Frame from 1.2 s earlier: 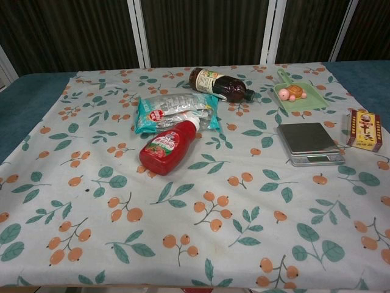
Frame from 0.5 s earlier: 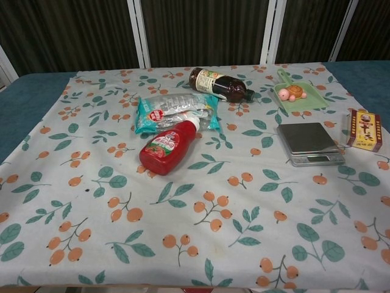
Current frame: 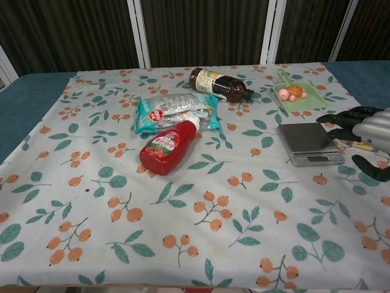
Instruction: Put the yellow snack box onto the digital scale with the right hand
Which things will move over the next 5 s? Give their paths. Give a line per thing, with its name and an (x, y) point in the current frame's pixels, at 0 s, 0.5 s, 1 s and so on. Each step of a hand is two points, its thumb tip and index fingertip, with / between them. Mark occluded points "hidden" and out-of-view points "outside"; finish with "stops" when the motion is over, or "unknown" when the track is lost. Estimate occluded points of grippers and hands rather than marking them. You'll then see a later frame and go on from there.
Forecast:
yellow snack box: (364, 130) (364, 130) (364, 130) (364, 130) (364, 130) (364, 130) (364, 130) (364, 130) (364, 129) (362, 114) (352, 101)
right robot hand: (353, 157)/(328, 135) (332, 164)/(306, 151) (325, 167)/(301, 156) (324, 168)/(299, 158) (321, 168)/(296, 157) (327, 162)/(299, 143) (389, 138)/(352, 106) (386, 139)/(348, 107) (380, 142)/(343, 117) (375, 129)/(343, 105) (365, 117)/(331, 91)

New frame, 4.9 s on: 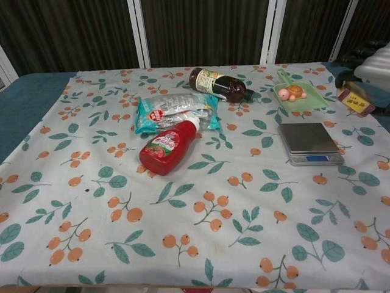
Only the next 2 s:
yellow snack box: (360, 95) (319, 124) (310, 131) (306, 135) (306, 135)
right robot hand: (373, 112)/(338, 85) (331, 138)/(302, 115) (328, 142)/(296, 113) (343, 147)/(299, 92) outside

